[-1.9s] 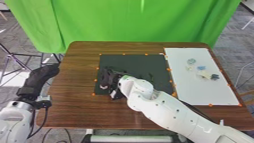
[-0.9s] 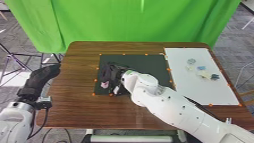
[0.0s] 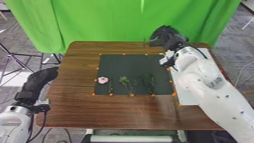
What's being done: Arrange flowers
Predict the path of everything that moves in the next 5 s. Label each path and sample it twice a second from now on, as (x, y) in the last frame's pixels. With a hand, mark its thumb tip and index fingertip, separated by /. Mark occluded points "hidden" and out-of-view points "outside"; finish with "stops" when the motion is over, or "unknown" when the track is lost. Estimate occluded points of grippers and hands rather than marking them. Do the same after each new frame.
large white flower: hidden hidden (204, 74) (204, 74) (204, 75) (191, 66) (143, 56) (111, 60) (106, 67) (106, 72) (108, 73)
left: (58, 73)/(58, 68) (60, 74)/(61, 69) (62, 75)/(63, 70) (63, 75)/(65, 71) (63, 75)/(65, 71) (63, 76)/(64, 71) (63, 75)/(64, 71) (65, 74)/(66, 69) (62, 71)/(62, 67) (57, 68)/(57, 64) (58, 68)/(57, 63)
right: (150, 44)/(150, 38) (176, 58)/(182, 54) (197, 71)/(206, 67) (200, 78)/(206, 74) (201, 79)/(205, 75) (191, 70)/(194, 65) (146, 60)/(146, 54) (115, 63)/(112, 57) (111, 70)/(106, 64) (111, 74)/(105, 69) (113, 74)/(108, 69)

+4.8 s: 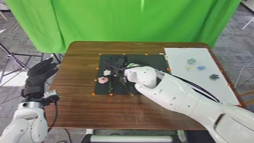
dark gray-blue flower: (215, 77) (215, 77) (215, 77) (215, 77) (215, 77) (215, 77) (214, 77) (199, 69) (167, 57) (133, 71) (123, 75)
left: (58, 69)/(56, 64) (58, 67)/(57, 63) (57, 67)/(57, 64) (57, 69)/(57, 65) (57, 71)/(56, 65) (58, 73)/(57, 66) (58, 74)/(57, 68) (58, 74)/(57, 68) (59, 74)/(58, 68) stops
right: (113, 74)/(108, 70) (113, 74)/(108, 69) (115, 71)/(109, 65) (131, 61)/(127, 54) (184, 54)/(190, 47) (206, 75)/(216, 71) (208, 78)/(213, 73) (195, 70)/(198, 65) (164, 57)/(166, 53) (132, 71)/(131, 66) (122, 75)/(121, 70)

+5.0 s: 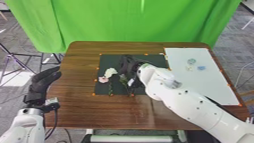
small white flower: (189, 68) (189, 68) (189, 68) (189, 68) (189, 68) (189, 68) (189, 68) (189, 68) (188, 68) (171, 62) (149, 68)
right: (122, 75)/(121, 70) (122, 75)/(121, 71) (123, 76)/(122, 72) (121, 73)/(122, 68) (125, 60)/(129, 55) (169, 50)/(176, 45) (181, 58)/(188, 53) (185, 69)/(190, 64) (185, 70)/(188, 66) (169, 64)/(172, 60) (147, 70)/(150, 65)

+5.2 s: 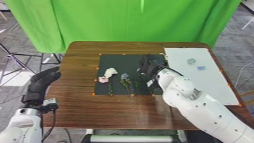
small white flower: (140, 71) (136, 73) (131, 74) (132, 75) (134, 76) stops
light blue flower: (201, 68) (201, 68) (201, 68) (201, 68) (201, 68) (201, 68) hidden (201, 68) (199, 66) (197, 64) hidden
right: (139, 72)/(141, 68) (135, 74)/(136, 70) (130, 75)/(132, 70) (130, 76)/(133, 71) (132, 75)/(134, 69) (142, 67)/(145, 59) (179, 52)/(185, 41) (190, 63)/(198, 55) (192, 64)/(198, 58) (194, 65)/(199, 60) (193, 68)/(198, 63)

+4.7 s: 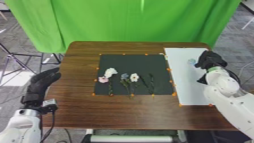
light blue flower: (196, 64) hidden hidden hidden hidden (154, 67) (145, 71) (145, 73) (147, 74) stops
right: (195, 66)/(199, 62) (192, 69)/(197, 64) (190, 71)/(196, 67) (187, 74)/(194, 69) (170, 70)/(173, 65) (153, 68)/(153, 63) (144, 73)/(143, 68) (145, 75)/(142, 70) (149, 76)/(148, 69) (160, 68)/(162, 58) (171, 60)/(176, 48)

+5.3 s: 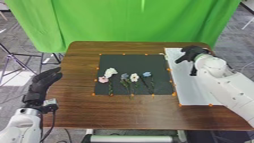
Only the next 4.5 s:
round pale teal flower: hidden (192, 62) hidden hidden hidden (169, 71) (164, 75) (161, 78) (160, 81) (160, 82)
right: (175, 62)/(181, 51) (184, 65)/(190, 59) (185, 64)/(189, 59) (182, 61)/(186, 56) (171, 66)/(175, 63) (168, 71)/(172, 68) (162, 76)/(166, 72) (158, 78)/(163, 74) (157, 79)/(161, 74) (169, 67)/(170, 59)

